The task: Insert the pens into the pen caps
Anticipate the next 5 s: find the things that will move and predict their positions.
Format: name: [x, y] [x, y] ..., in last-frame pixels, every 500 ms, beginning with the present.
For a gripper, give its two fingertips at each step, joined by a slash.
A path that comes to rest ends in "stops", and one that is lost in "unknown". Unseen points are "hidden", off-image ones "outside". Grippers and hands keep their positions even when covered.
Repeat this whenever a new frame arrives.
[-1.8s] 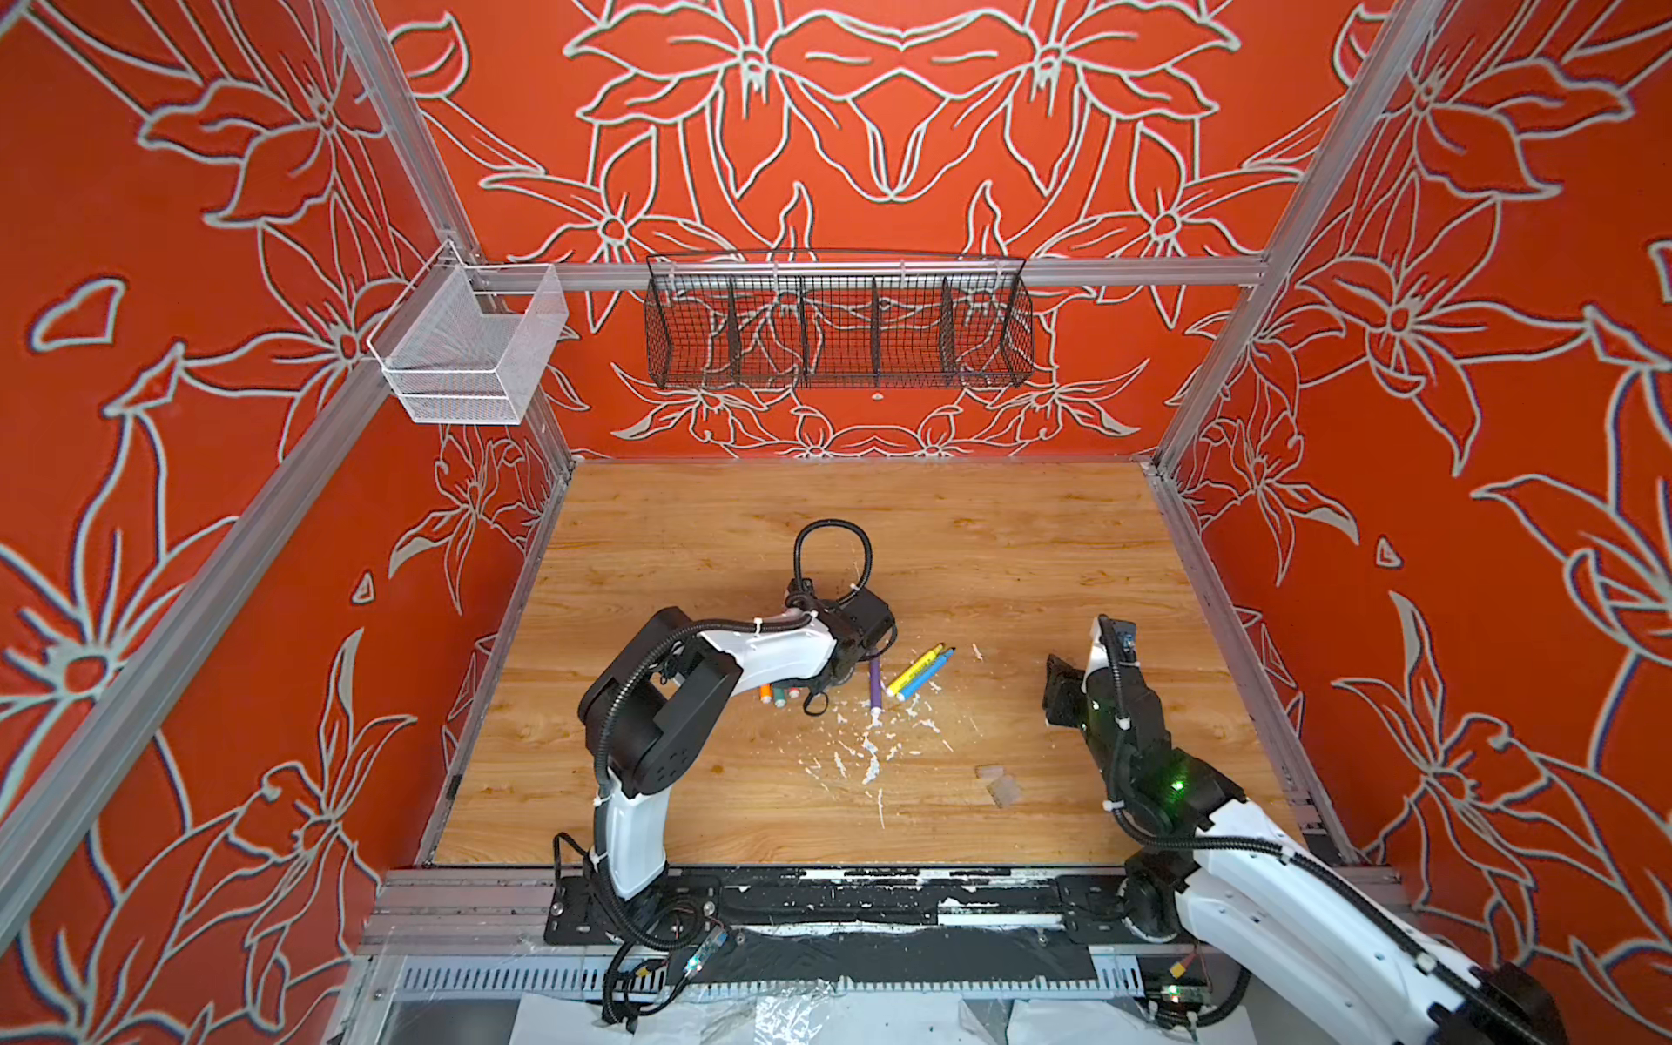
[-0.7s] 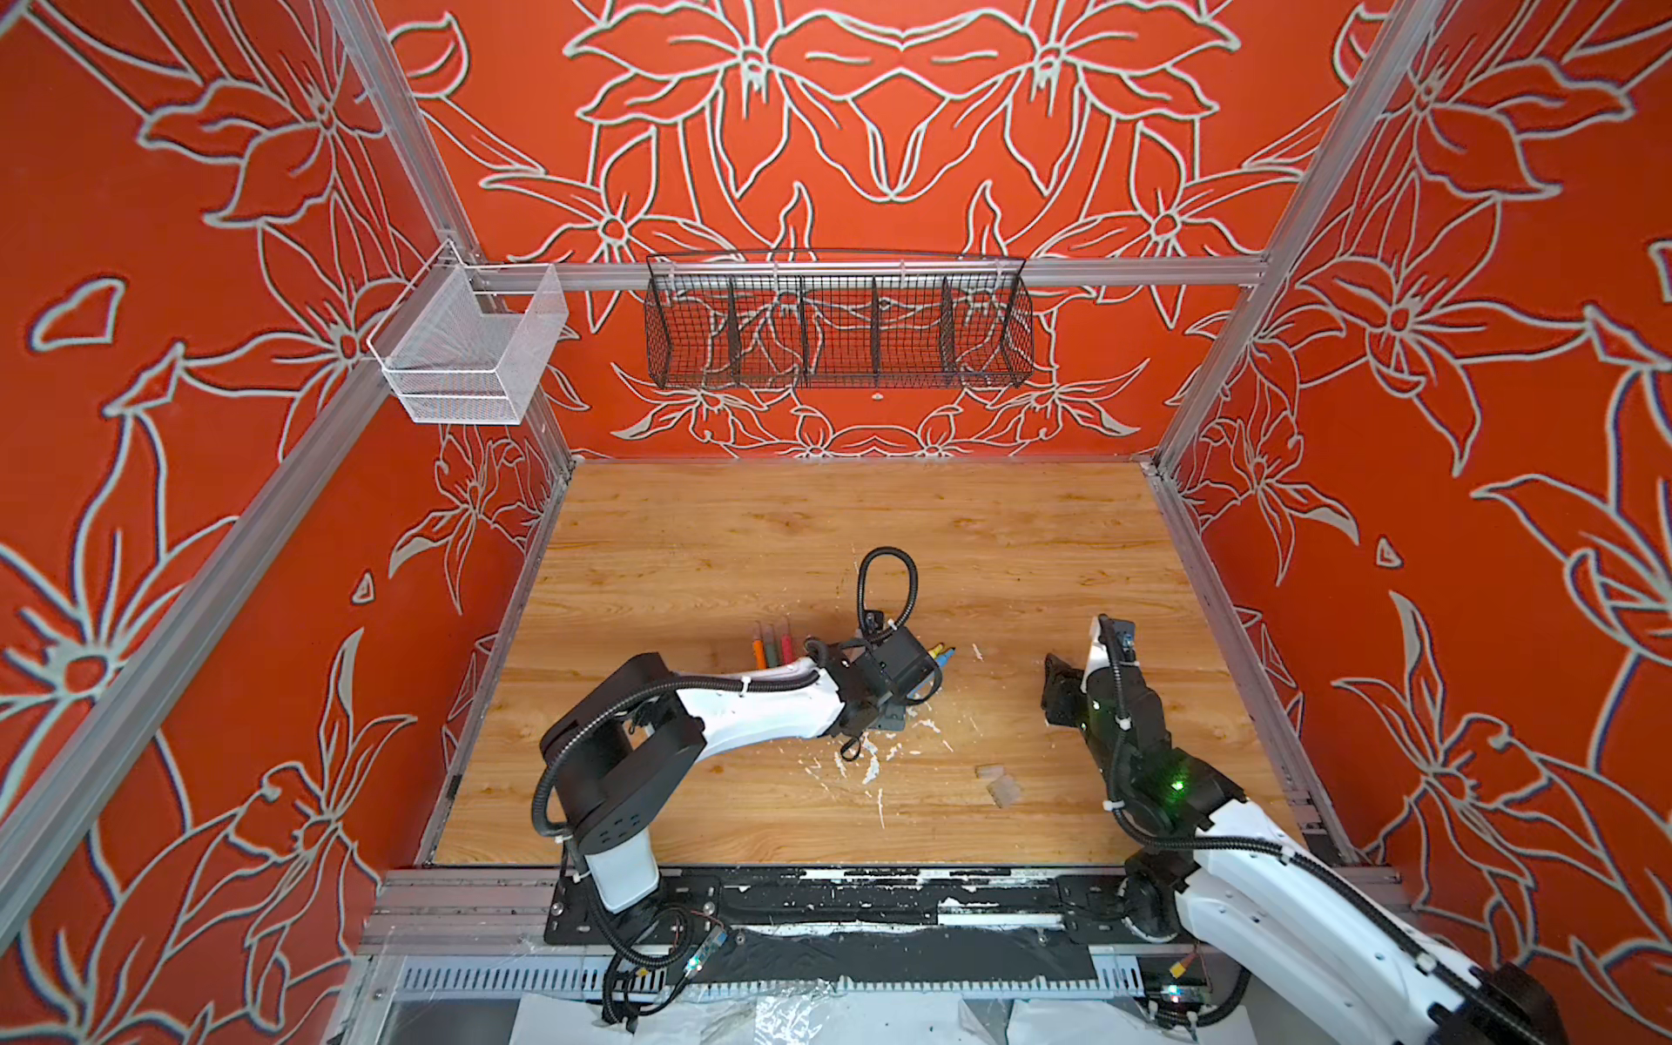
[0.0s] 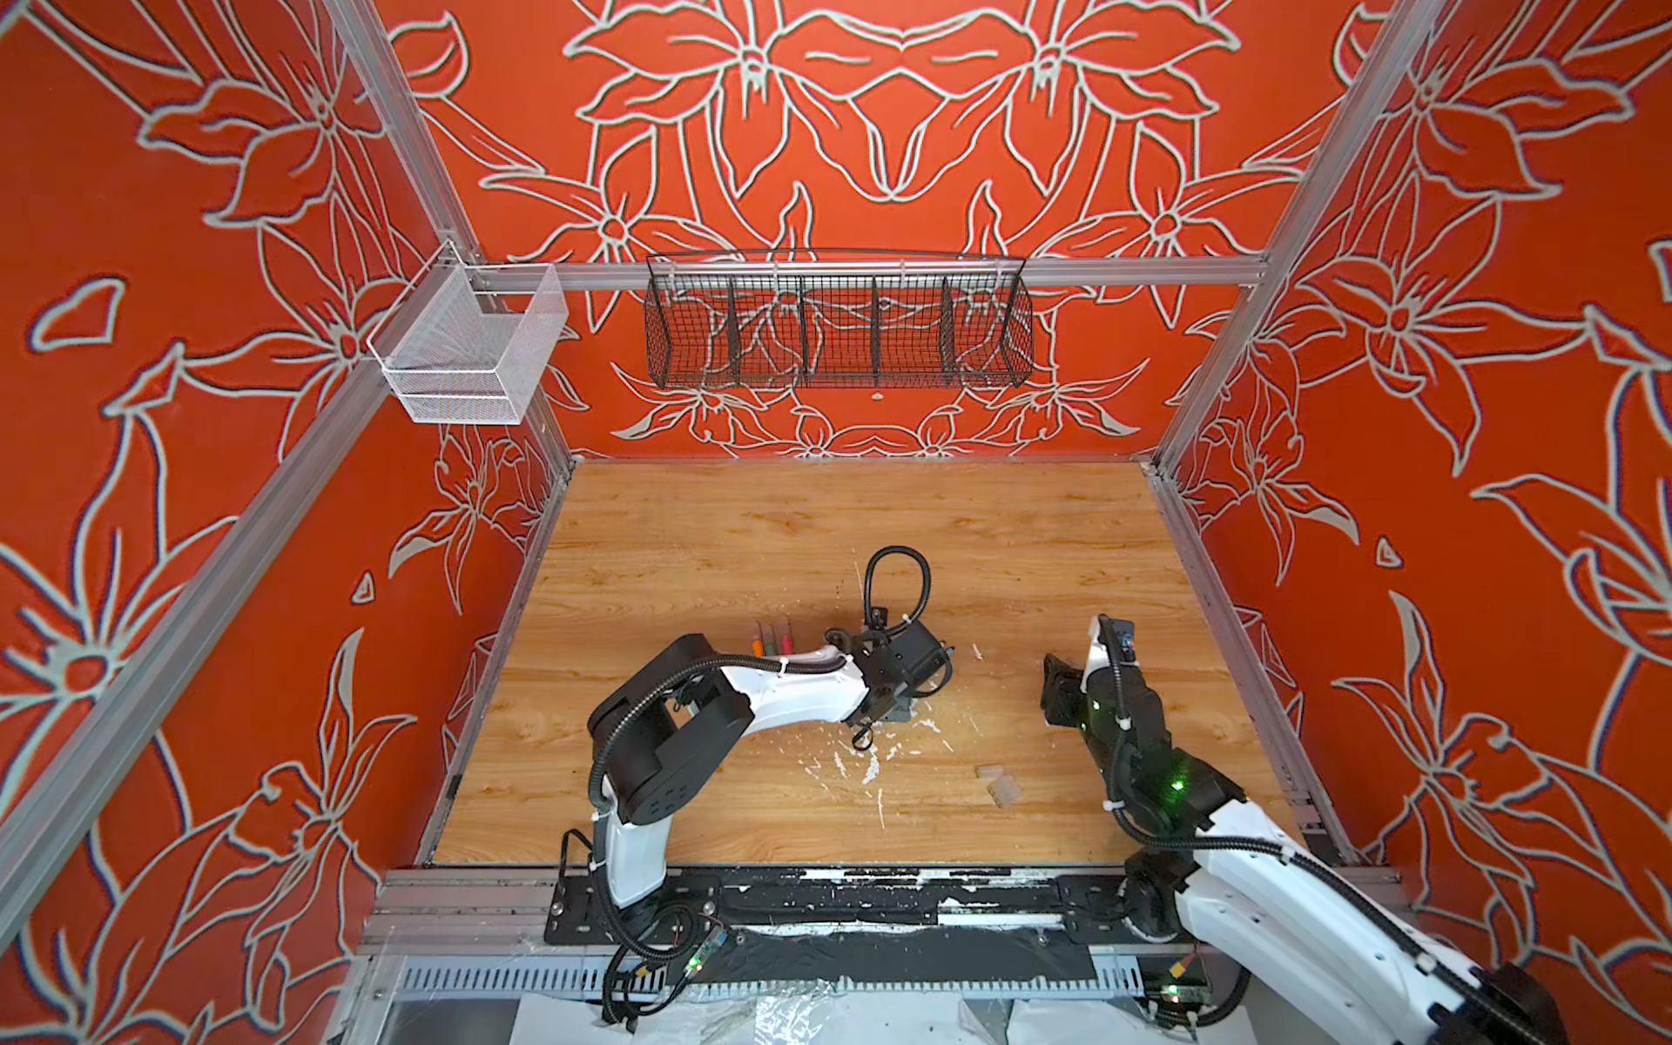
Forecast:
purple pen: hidden hidden [880, 666] [891, 672] [914, 671] [914, 679] [913, 679] [904, 677] [894, 675] stops
right gripper: [1050, 658]/[1055, 656] [1042, 656]/[1049, 654] [977, 652]/[985, 647] [943, 655]/[950, 649] [914, 655]/[922, 649] [896, 652]/[903, 644] [909, 652]/[917, 645] [934, 674]/[942, 668] [959, 697]/[967, 691] [987, 754]/[1003, 749] [997, 785]/[1017, 780]

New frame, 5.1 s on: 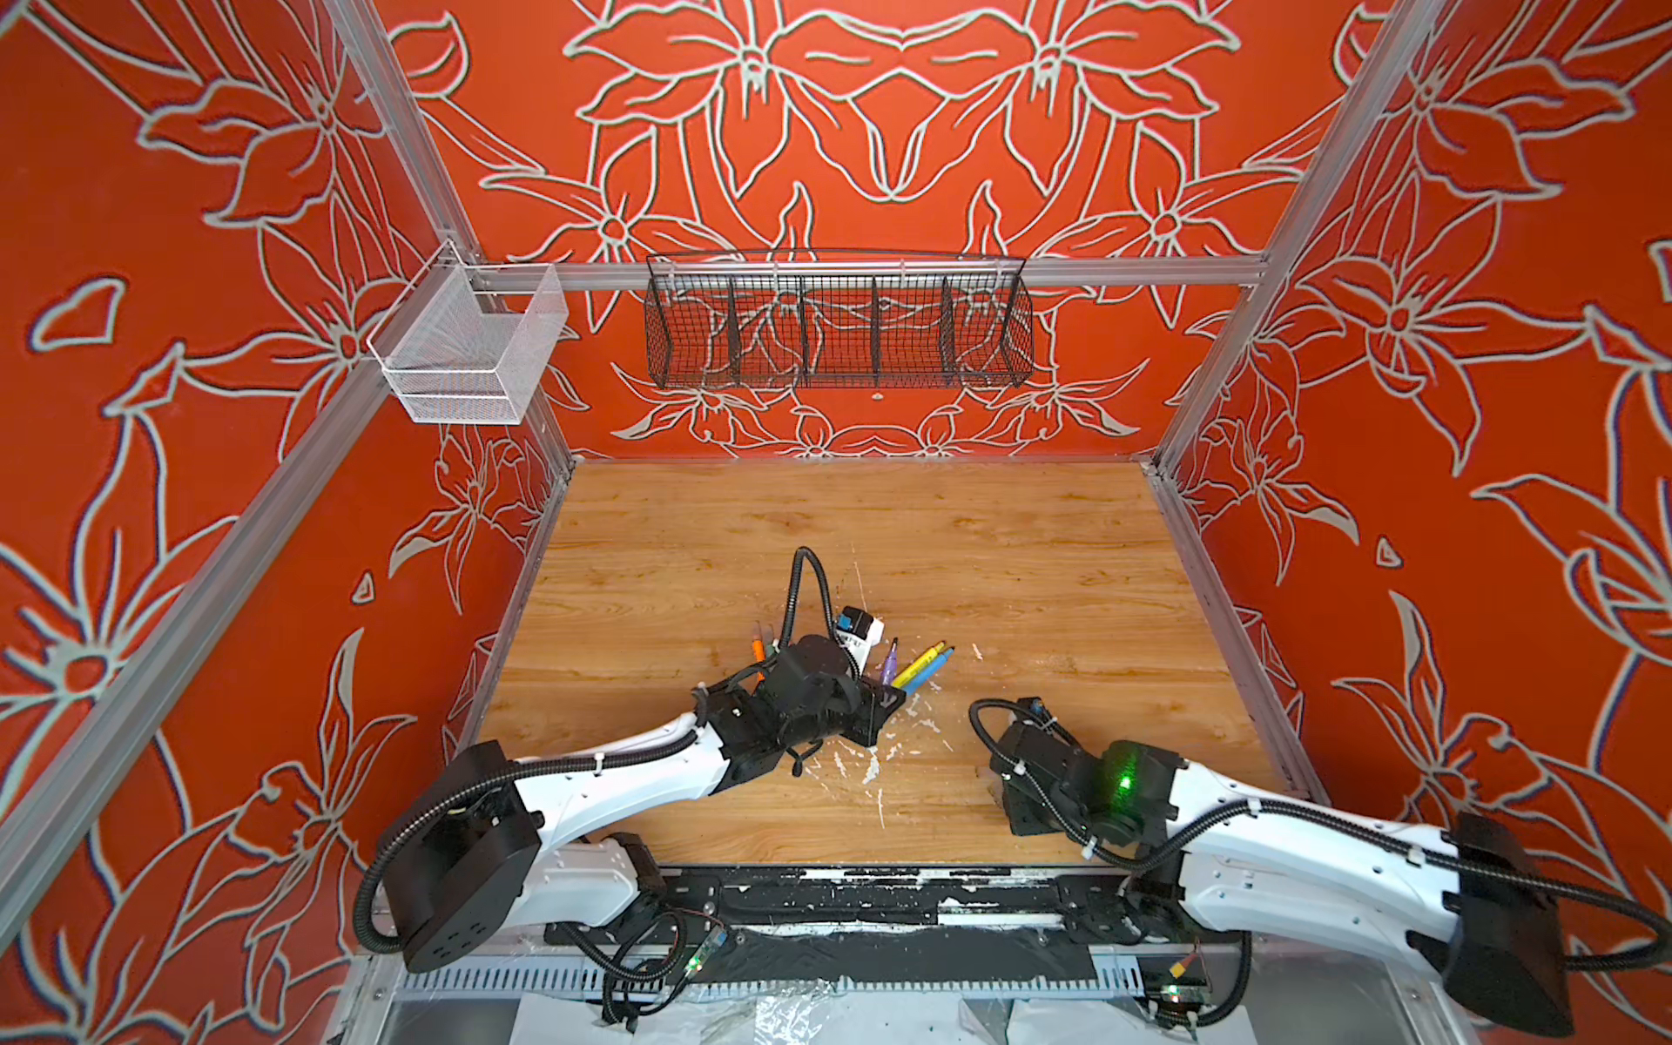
purple pen: [886, 671] [883, 674] [878, 674] [875, 677] [873, 677] [863, 680] [847, 700] [852, 703] stops
clear pen cap: hidden hidden hidden hidden hidden hidden hidden hidden [922, 643] [891, 637] [870, 632]
left gripper: [886, 690]/[904, 698] [880, 692]/[899, 698] [875, 692]/[894, 698] [873, 695]/[891, 700] [870, 695]/[888, 700] [863, 697]/[883, 702] [844, 716]/[868, 724] [851, 716]/[875, 724] [857, 716]/[883, 724] stops
right gripper: [998, 789]/[1019, 784] [993, 794]/[1016, 789] [993, 794]/[1014, 789] [995, 792]/[1011, 786] [995, 792]/[1008, 786] [1007, 775]/[1018, 770] [1031, 731]/[1039, 726] [974, 688]/[982, 682] [917, 645]/[925, 637] [885, 642]/[893, 634] [865, 635]/[875, 627]

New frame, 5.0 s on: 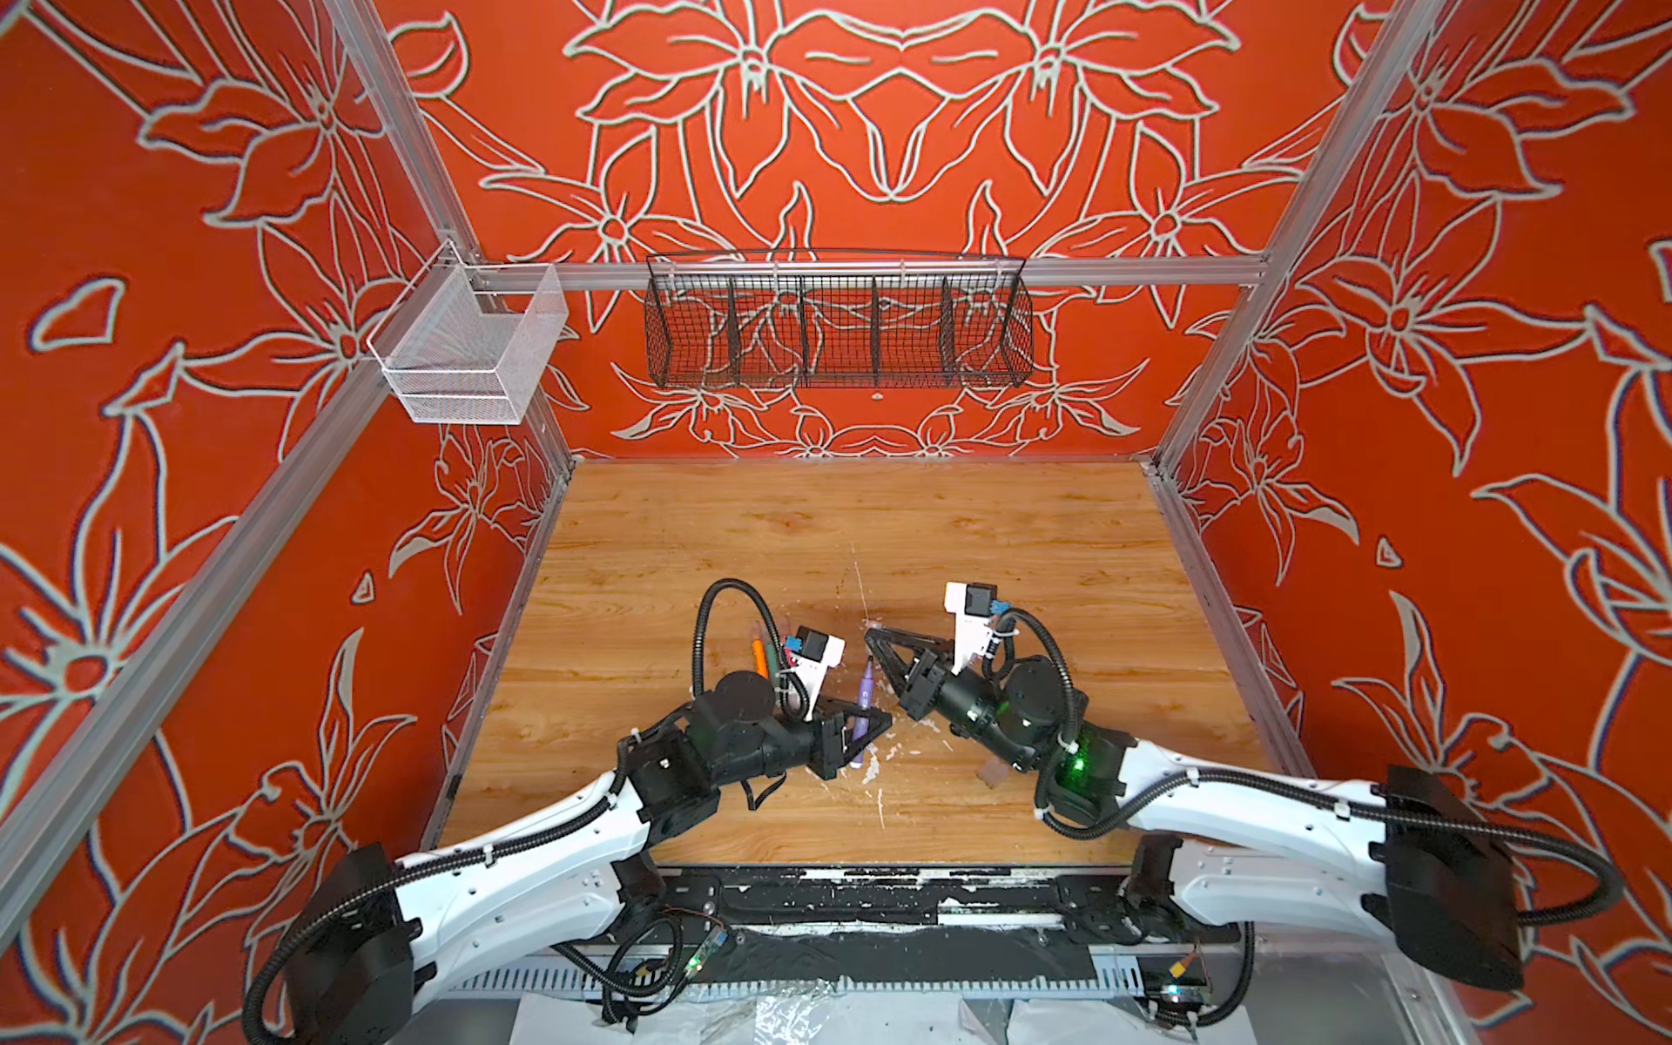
clear pen cap: [870, 632] [870, 632] [870, 648] [870, 657] [870, 663] [873, 677] hidden hidden hidden hidden hidden
right gripper: [865, 635]/[875, 627] [865, 635]/[875, 627] [865, 651]/[873, 643] [865, 659]/[875, 651] [873, 680]/[898, 668] [867, 669]/[904, 653] [854, 653]/[878, 645] stops

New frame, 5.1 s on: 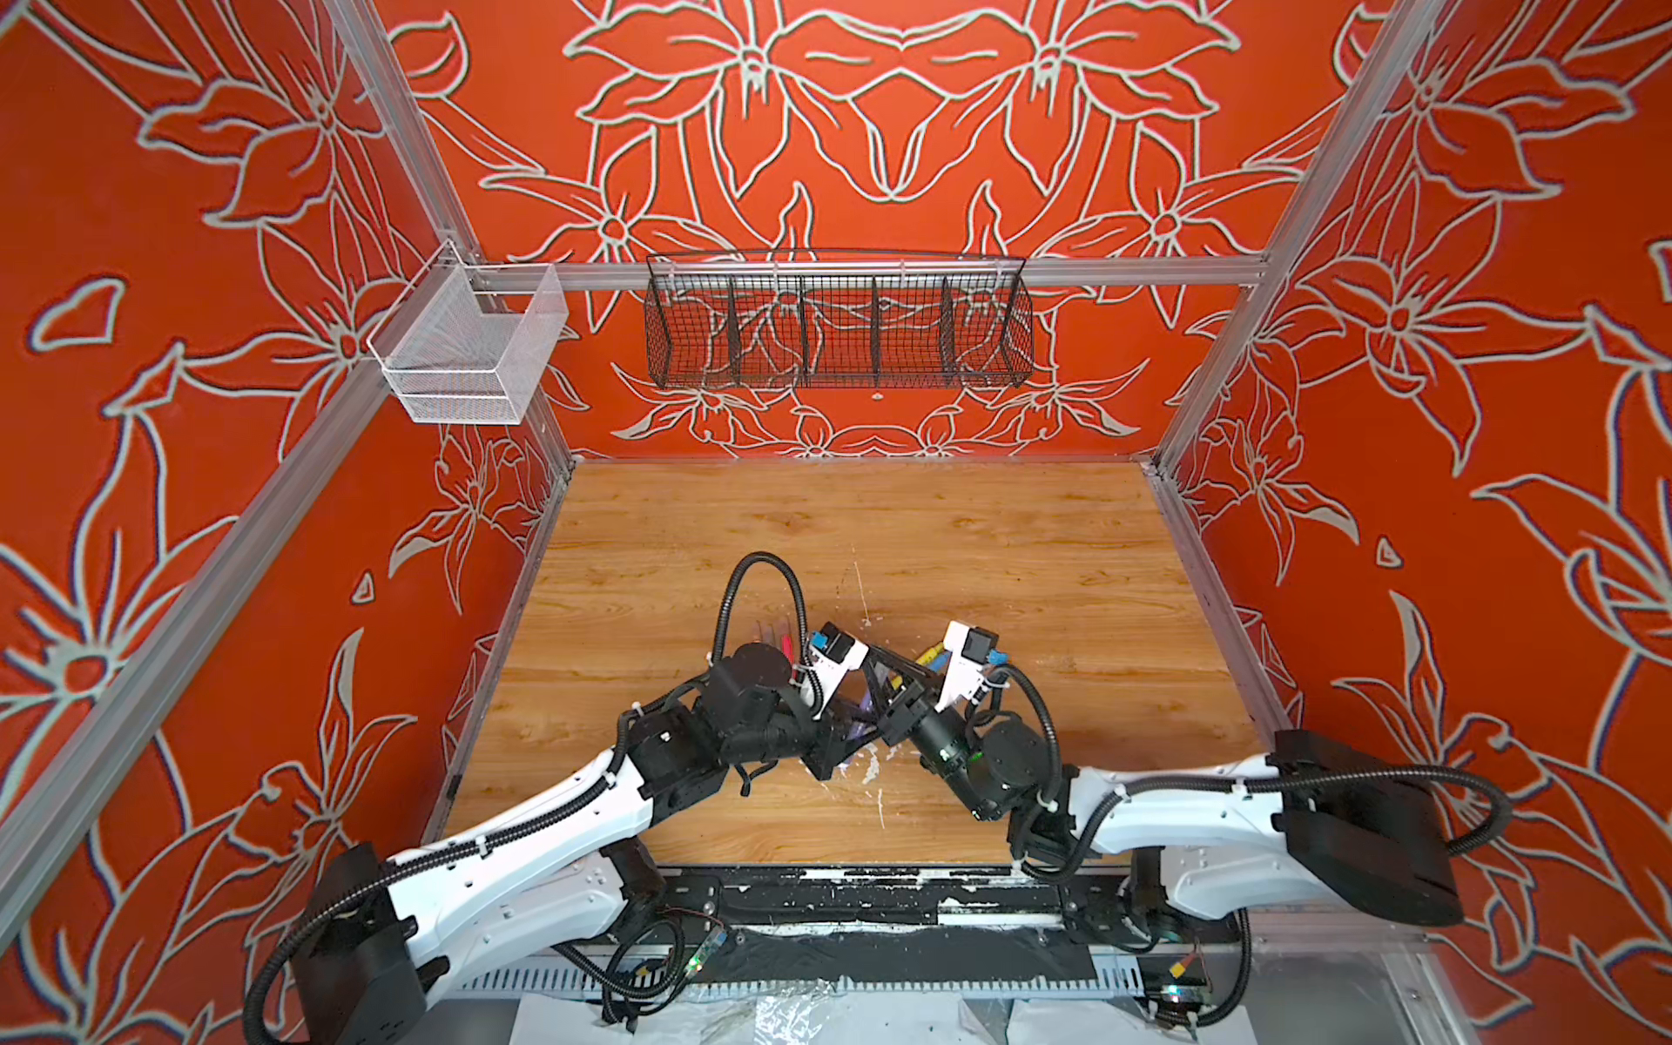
purple pen: [862, 708] [873, 711] [813, 656] [819, 665] hidden hidden hidden hidden [790, 655] stops
left gripper: [857, 721]/[878, 729] [865, 721]/[883, 729] [813, 665]/[836, 667] [815, 679]/[834, 682] [811, 686]/[827, 687] [810, 678]/[826, 678] [807, 676]/[833, 676] [823, 679]/[848, 679] [891, 697]/[914, 700] [908, 694]/[932, 699] [912, 692]/[935, 698]
right gripper: [865, 661]/[875, 651] [875, 658]/[886, 651] [959, 646]/[1002, 638] [1042, 652]/[1055, 646] stops

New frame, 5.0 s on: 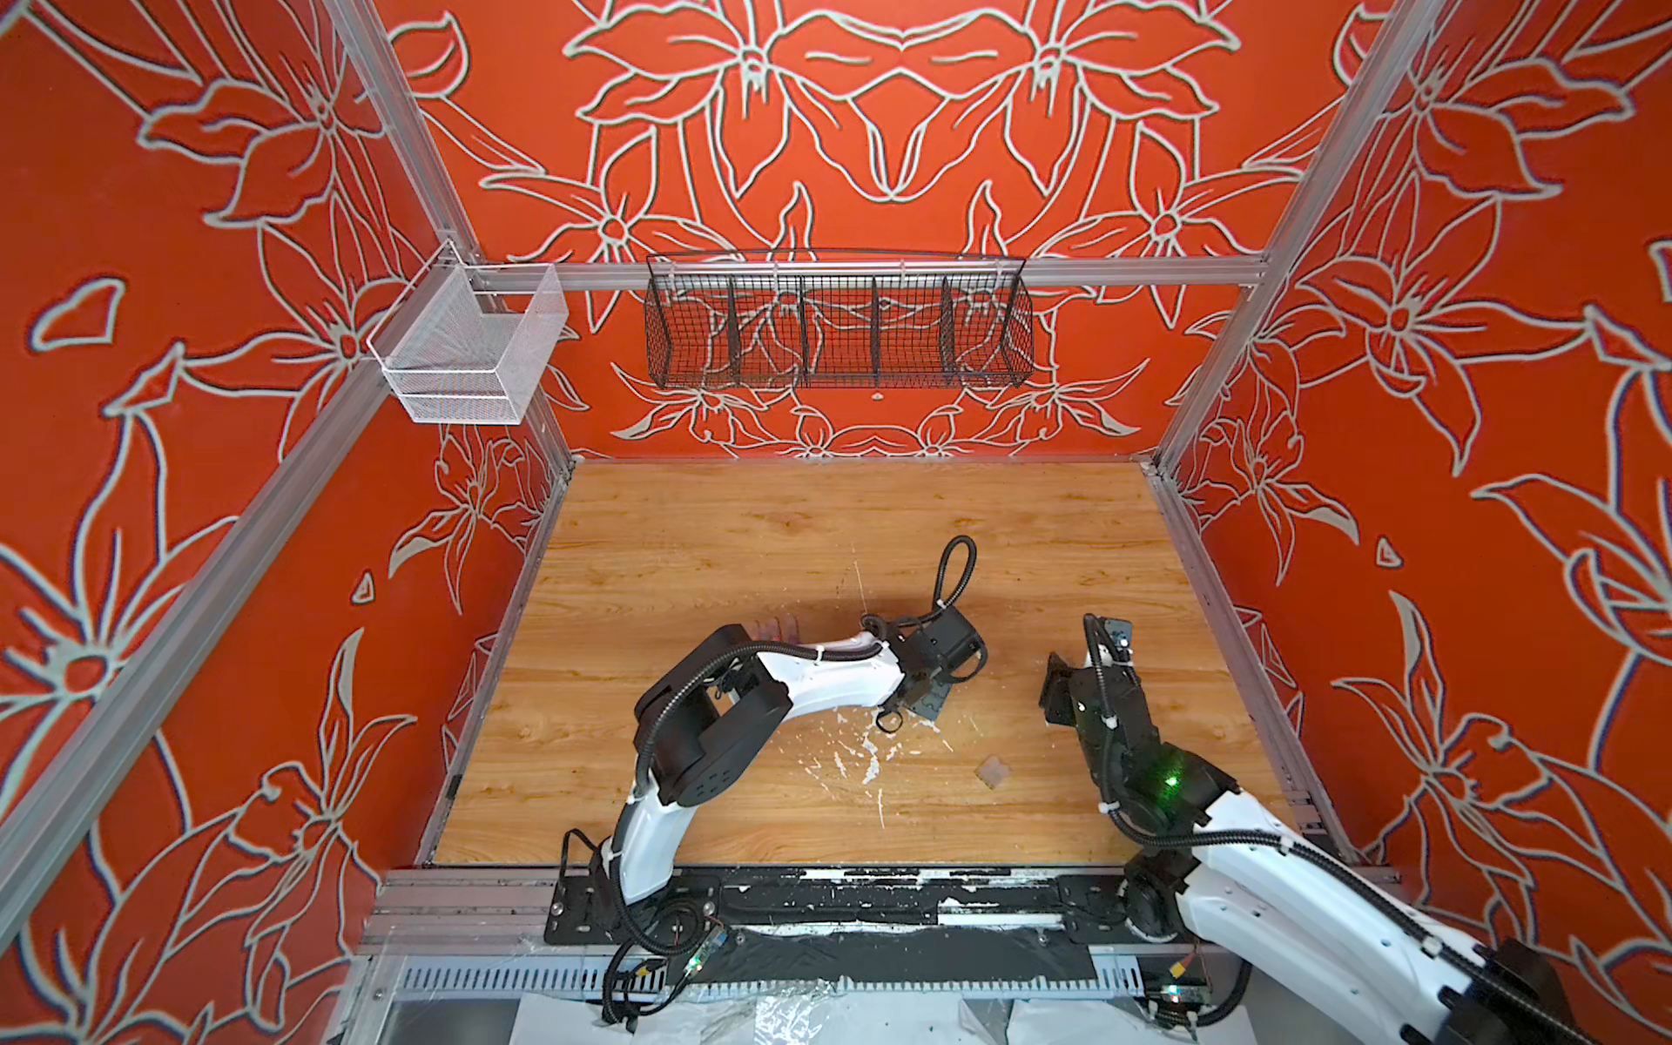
blue pen: hidden hidden [933, 669] [935, 680] [937, 695] [937, 699] [933, 699] [927, 695] [865, 682] stops
left gripper: [912, 692]/[935, 698] [918, 690]/[933, 695] [920, 694]/[933, 699] [923, 698]/[935, 704] [927, 702]/[937, 710] [927, 704]/[938, 712] [925, 705]/[936, 713] [920, 705]/[933, 713] [860, 703]/[878, 708] stops
right gripper: [1050, 656]/[1055, 653] [1050, 656]/[1055, 653] [1031, 654]/[1039, 649] [989, 659]/[997, 653] [942, 667]/[950, 660] [929, 667]/[937, 661] [926, 671]/[934, 663] [922, 677]/[930, 669] [964, 711]/[974, 705] [985, 760]/[1003, 755] [985, 771]/[1005, 765]

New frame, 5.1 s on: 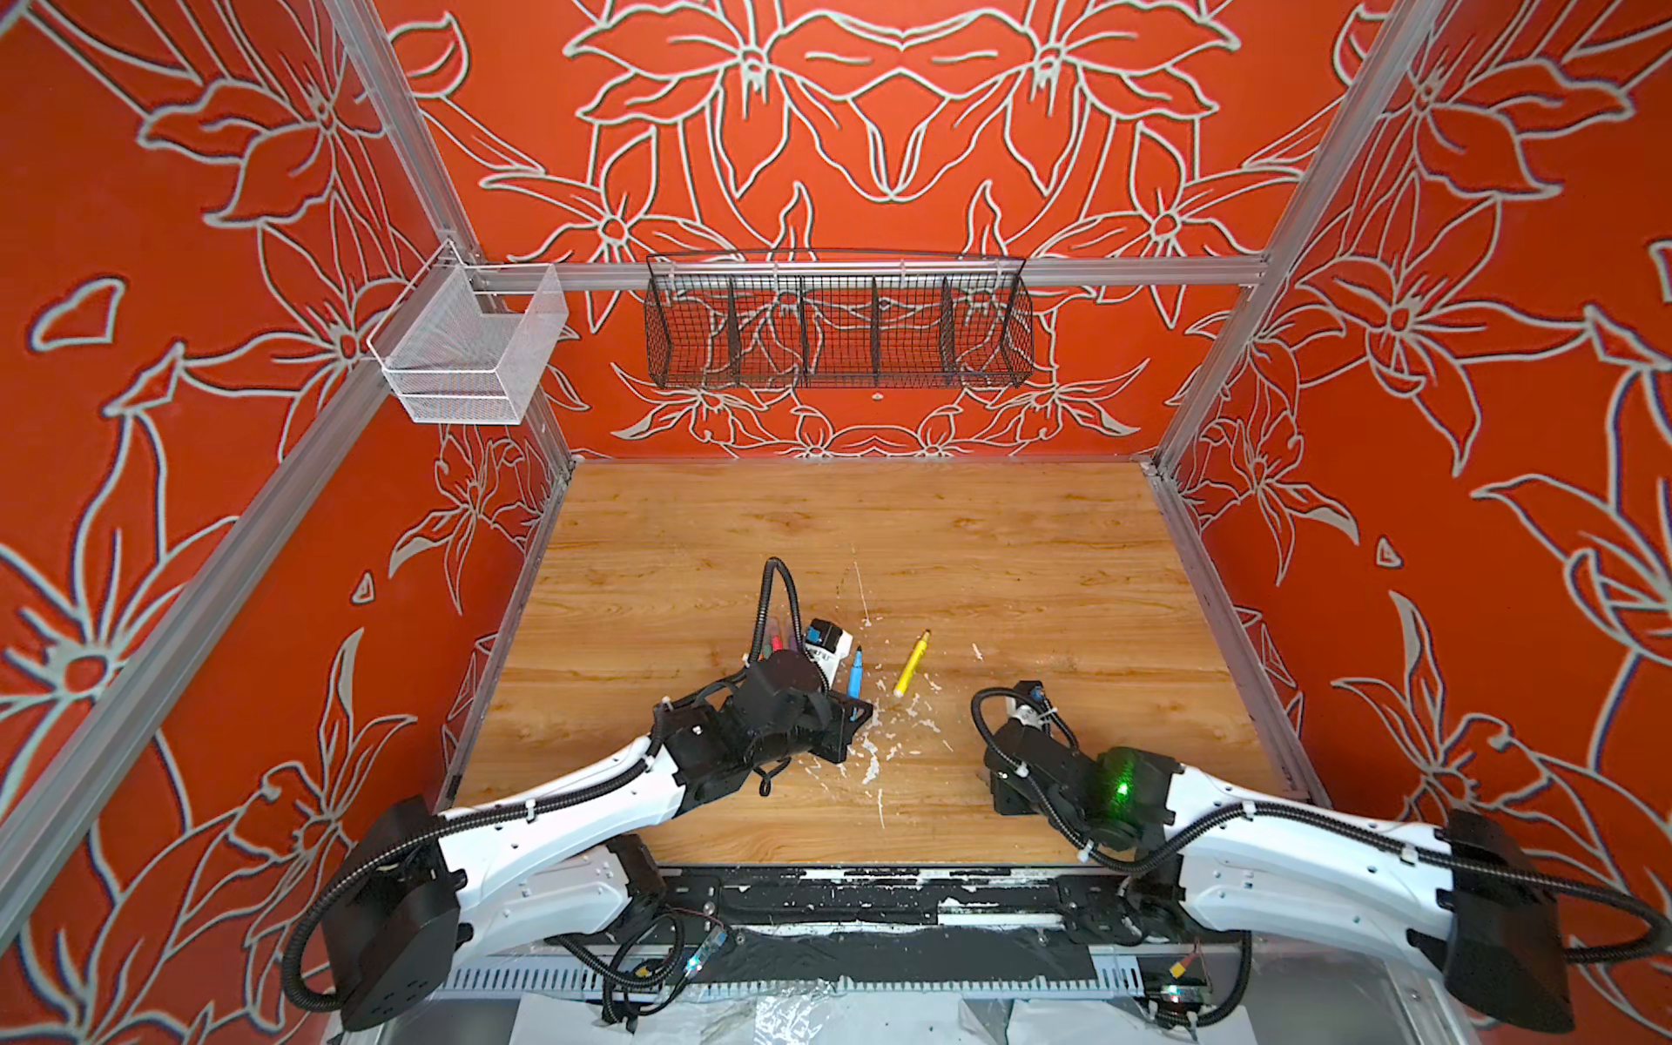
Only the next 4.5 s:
blue pen: [854, 682] [851, 685] [849, 687] [852, 690] [865, 704] [879, 719] [896, 734] stops
clear pen cap: hidden hidden hidden hidden hidden hidden [936, 655] [906, 656] stops
left gripper: [852, 703]/[870, 708] [849, 706]/[869, 711] [846, 708]/[867, 713] [849, 711]/[870, 716] [862, 725]/[885, 732] [877, 740]/[900, 748] [894, 751]/[917, 759] [894, 746]/[917, 754] [887, 742]/[911, 750] [893, 732]/[916, 740]
right gripper: [985, 773]/[1006, 768] [985, 778]/[1004, 771] [986, 781]/[1003, 773] [987, 771]/[999, 765] [983, 731]/[993, 725] [971, 692]/[979, 684] [931, 658]/[939, 650] [901, 658]/[909, 651] stops

